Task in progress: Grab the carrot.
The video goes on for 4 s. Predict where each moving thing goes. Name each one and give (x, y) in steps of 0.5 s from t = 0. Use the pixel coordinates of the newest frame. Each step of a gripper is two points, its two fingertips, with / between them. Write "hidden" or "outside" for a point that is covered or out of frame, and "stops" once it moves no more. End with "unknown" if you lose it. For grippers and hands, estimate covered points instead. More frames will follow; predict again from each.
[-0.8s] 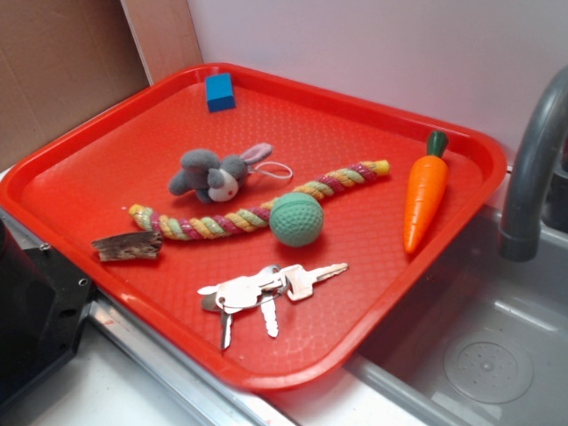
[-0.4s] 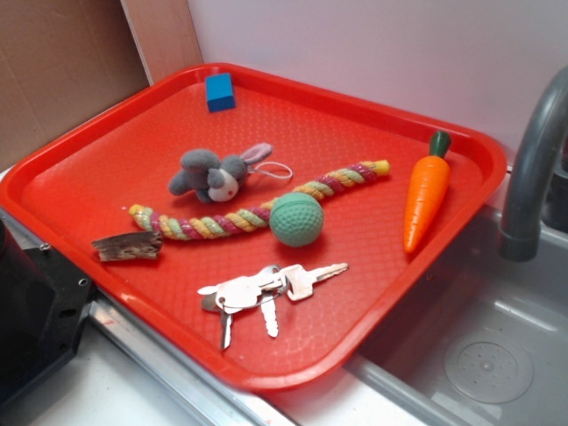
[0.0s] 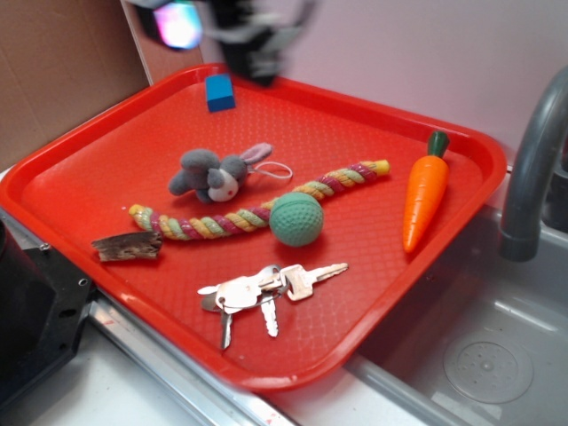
orange toy carrot: (425, 191) (425, 191) (425, 191) (425, 191) (426, 190) (425, 188) (422, 186) (402, 179) (375, 140)
robot's right gripper: (184, 43)/(247, 66) (245, 59)/(320, 72) (319, 127)/(388, 139) (399, 134)/(468, 152) (413, 160)/(484, 184) (383, 166)/(456, 189) (386, 187)/(454, 207) (362, 201)/(407, 217) (348, 177)/(381, 196)

